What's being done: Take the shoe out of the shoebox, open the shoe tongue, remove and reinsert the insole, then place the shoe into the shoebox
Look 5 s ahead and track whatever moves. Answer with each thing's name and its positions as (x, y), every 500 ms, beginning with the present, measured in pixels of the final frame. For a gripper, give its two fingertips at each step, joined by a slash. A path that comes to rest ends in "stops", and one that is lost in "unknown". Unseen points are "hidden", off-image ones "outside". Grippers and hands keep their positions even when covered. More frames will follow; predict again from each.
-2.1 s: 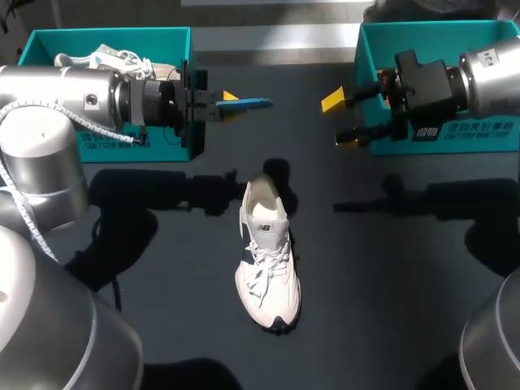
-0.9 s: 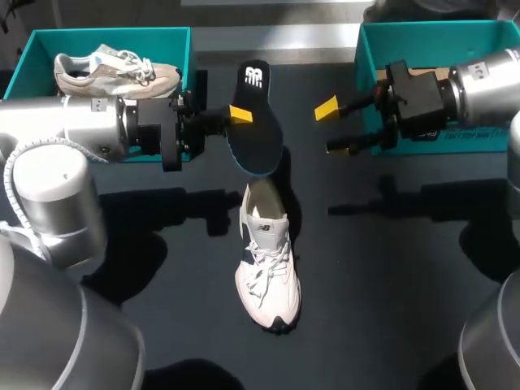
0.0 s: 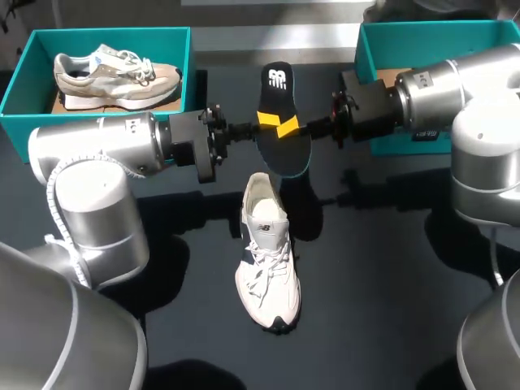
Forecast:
black insole: (283, 122) (282, 122) (283, 114) (282, 117) (281, 120) (272, 126) (254, 135) (253, 140) (255, 147) (257, 155) (260, 171)
robot's left gripper: (278, 126)/(278, 127) (276, 122)/(275, 129) (240, 102)/(237, 145) (212, 127)/(208, 174) (215, 142)/(209, 185) (216, 179)/(206, 219) (214, 193)/(206, 232) (220, 190)/(213, 228) (231, 177)/(223, 215) (236, 182)/(226, 220) (235, 181)/(227, 218)
robot's right gripper: (278, 138)/(279, 141) (277, 139)/(278, 141) (280, 134)/(281, 134) (280, 136)/(280, 136) (282, 138)/(282, 138) (268, 153)/(268, 152) (250, 163)/(251, 162) (250, 168)/(250, 167) (250, 179)/(251, 178) (252, 181)/(253, 180) (257, 198)/(257, 198)

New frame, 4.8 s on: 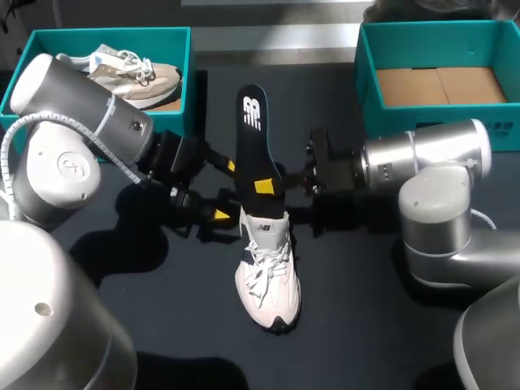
black insole: (258, 163) (262, 182) (263, 182) (262, 188) (262, 197) (263, 203) (264, 213) (263, 219) (264, 219) (263, 234) (265, 233)
robot's right gripper: (256, 190)/(256, 190) (260, 210)/(260, 209) (260, 208)/(262, 203) (259, 191)/(260, 190) (260, 210)/(260, 210) (259, 211)/(261, 208) (261, 212)/(262, 212) (261, 220)/(262, 218) (264, 201)/(265, 199) (261, 217)/(261, 217) (260, 207)/(262, 204)

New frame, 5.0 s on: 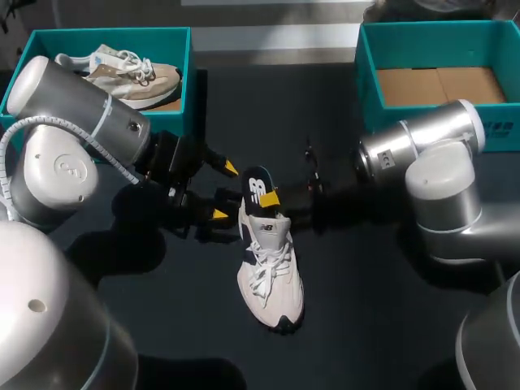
black insole: (265, 233) (266, 241) (268, 247) (268, 250) (269, 251) (269, 251) (269, 251) (269, 251) (269, 251) (269, 252) hidden
robot's left gripper: (233, 181)/(225, 218) (233, 181)/(225, 218) (233, 181)/(225, 218) (233, 181)/(225, 218) (233, 181)/(225, 218) (233, 181)/(225, 218) (233, 181)/(225, 218) (221, 165)/(208, 203) (194, 141)/(184, 181) (188, 134)/(179, 173) (188, 134)/(179, 173)
robot's right gripper: (260, 207)/(262, 204) (261, 211)/(261, 211) (259, 216)/(262, 214) (261, 204)/(261, 203) (256, 207)/(258, 206) (255, 188)/(266, 183) (279, 178)/(291, 182) (276, 185)/(276, 185) (272, 186)/(272, 186) (257, 204)/(257, 204) (267, 212)/(267, 212)

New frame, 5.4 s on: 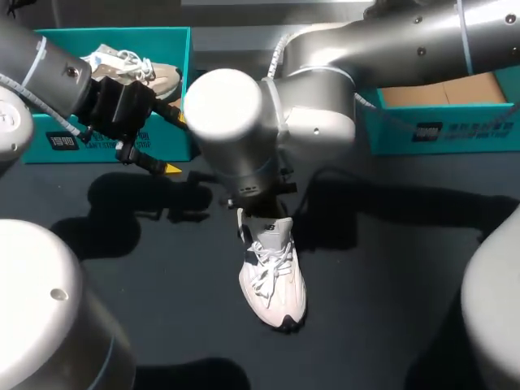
robot's right gripper: (264, 216)/(264, 216) (259, 210)/(259, 210) (270, 207)/(270, 207) (265, 212)/(265, 212) (267, 217)/(267, 217) (257, 231)/(268, 231) (242, 225)/(284, 221) (241, 223)/(284, 219) (230, 205)/(277, 202) (234, 227)/(286, 230) (251, 251)/(273, 254)

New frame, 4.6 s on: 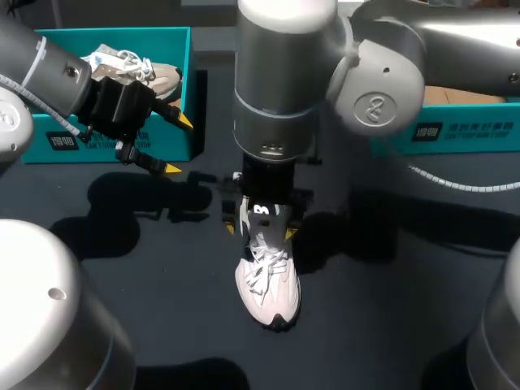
white sneaker with black toe tip: (267, 253) (267, 253) (267, 253) (267, 253) (267, 253) (267, 253) (267, 253) (267, 253) (267, 253) (267, 253) (276, 243)
robot's right gripper: (234, 232)/(283, 237) (253, 249)/(273, 251) (261, 236)/(275, 236) (261, 224)/(277, 224) (264, 210)/(279, 208) (263, 211)/(278, 207) (245, 204)/(278, 184) (260, 196)/(280, 165) (264, 205)/(266, 168) (265, 198)/(265, 181) (268, 192)/(269, 187)

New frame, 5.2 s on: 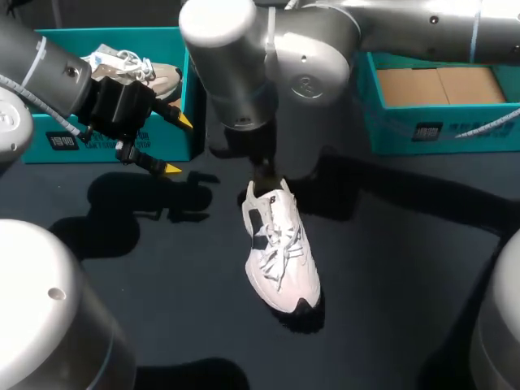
white sneaker with black toe tip: (279, 240) (318, 187) (331, 179) (416, 110) (467, 82) (488, 73) (517, 57) (514, 56) (498, 53) (483, 44) (473, 38)
robot's right gripper: (270, 182)/(270, 177) (297, 123)/(297, 118) (312, 113)/(312, 108) (398, 48)/(398, 43) (444, 23)/(444, 18) (465, 19)/(465, 14) (518, 7)/(518, 3) outside outside outside outside

